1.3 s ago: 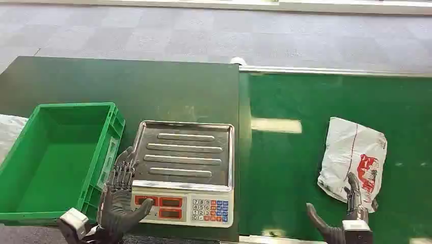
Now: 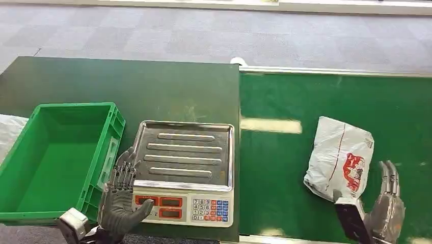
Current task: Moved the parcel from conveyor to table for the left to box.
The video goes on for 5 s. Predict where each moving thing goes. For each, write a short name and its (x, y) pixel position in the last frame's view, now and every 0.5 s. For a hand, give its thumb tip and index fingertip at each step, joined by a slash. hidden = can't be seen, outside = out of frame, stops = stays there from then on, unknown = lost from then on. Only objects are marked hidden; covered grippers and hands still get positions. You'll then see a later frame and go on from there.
white plastic parcel with red print: (340, 161) (334, 162) (329, 162) (323, 162) (323, 157) (324, 147) (286, 116) (247, 104) (220, 126) (194, 147) (189, 152)
left robot hand: (150, 201)/(138, 160) (155, 194)/(144, 155) (156, 190)/(146, 152) (155, 186)/(147, 149) (154, 185)/(144, 151) (151, 187)/(141, 153) (151, 175)/(138, 139) (147, 165)/(132, 127) (138, 161)/(120, 125) (128, 157)/(108, 123) (133, 153)/(111, 117)
right robot hand: (336, 192)/(381, 162) (365, 153)/(406, 125) (345, 158)/(371, 130) (317, 174)/(341, 149) (320, 165)/(338, 149) (323, 154)/(339, 142) (287, 125)/(304, 113) (249, 112)/(265, 94) (221, 129)/(233, 100) (193, 146)/(201, 105) (207, 127)/(227, 79)

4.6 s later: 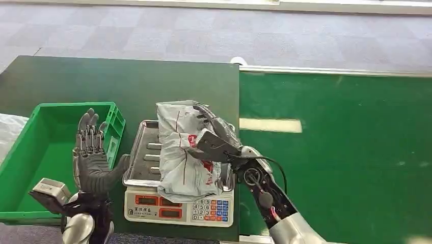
white plastic parcel with red print: (189, 152) (189, 152) (189, 152) (189, 152) (189, 151) (182, 147) (164, 138) (146, 130) (89, 112) (43, 107) (44, 118)
left robot hand: (126, 156)/(105, 123) (135, 152)/(113, 116) (177, 146)/(153, 103) (180, 140)/(165, 96) (191, 140)/(183, 102) (193, 139)/(188, 113) (163, 126)/(158, 103) (134, 112)/(127, 93) (67, 95)/(54, 85) (20, 94)/(6, 85) (16, 109)/(3, 90)
right robot hand: (187, 150)/(194, 106) (212, 121)/(236, 72) (241, 129)/(282, 80) (260, 160)/(305, 118) (271, 180)/(316, 141) (270, 181)/(314, 141) (271, 181)/(316, 143) (273, 181)/(317, 144) (273, 182)/(316, 145) (272, 184)/(314, 147) (271, 187)/(312, 150)

